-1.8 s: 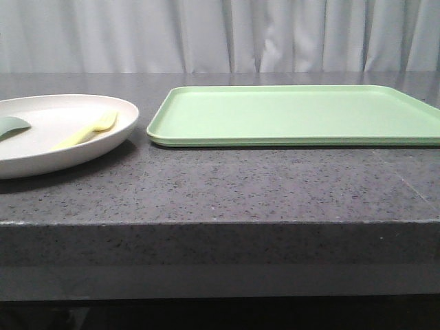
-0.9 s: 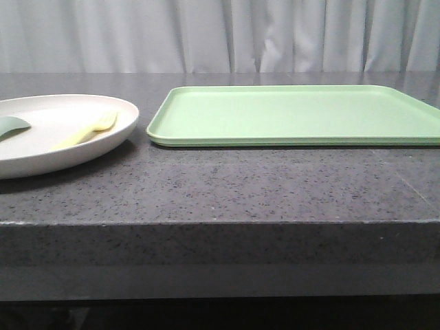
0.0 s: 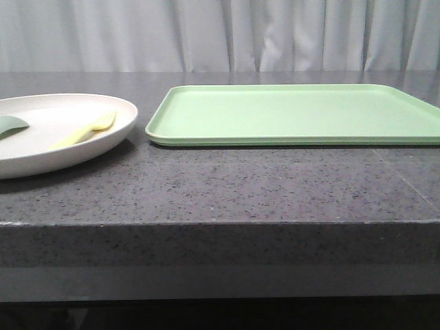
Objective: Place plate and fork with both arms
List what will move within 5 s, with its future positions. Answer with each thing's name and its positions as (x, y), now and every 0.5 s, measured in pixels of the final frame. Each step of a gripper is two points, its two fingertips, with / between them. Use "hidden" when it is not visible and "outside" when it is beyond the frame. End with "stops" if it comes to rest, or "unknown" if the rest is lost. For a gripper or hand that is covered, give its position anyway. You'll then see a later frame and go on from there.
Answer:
pale pink plate: (49, 135) (49, 135) (49, 135) (49, 135) (49, 135) (49, 135) (49, 135) (49, 134) (48, 121) (47, 106) (82, 79)
yellow plastic fork: (85, 131) (85, 131) (85, 131) (85, 131) (85, 131) (85, 131) (85, 131) (84, 131) (83, 120) (82, 106) (123, 79)
gray-green spoon: (7, 129) (7, 129) (7, 129) (7, 129) (7, 129) (7, 129) (7, 129) (6, 128) (5, 115) (4, 99) (43, 76)

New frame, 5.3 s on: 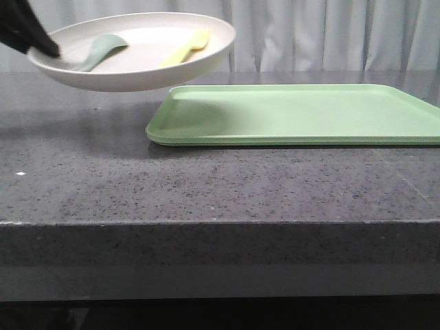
pale pink plate: (133, 52) (281, 65) (300, 98) (307, 103) stops
yellow plastic fork: (184, 50) (319, 66) (334, 102) (342, 107) stops
gray-green spoon: (99, 54) (238, 67) (258, 98) (266, 100) stops
robot's left gripper: (45, 51)/(47, 50) (195, 65)/(197, 64) (217, 94)/(219, 93) (222, 94)/(227, 91) (206, 74)/(224, 63) (186, 59)/(187, 58) (116, 9)/(116, 9) outside outside outside outside
robot's right gripper: outside outside outside outside outside outside outside outside outside outside (307, 75)/(356, 90)

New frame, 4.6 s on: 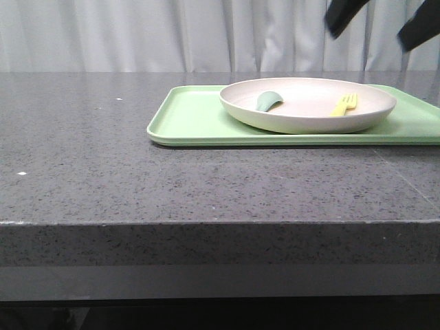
yellow plastic fork: (343, 107) (342, 107) (339, 107) (319, 102) (346, 48) (378, 83) (408, 118) stops
robot's right gripper: (350, 21)/(407, 37) (303, 89)/(351, 104) (300, 97)/(348, 110) (321, 106)/(328, 108) (351, 47)/(358, 49) (412, 91)/(421, 91) (406, 104)/(430, 105) outside outside outside outside

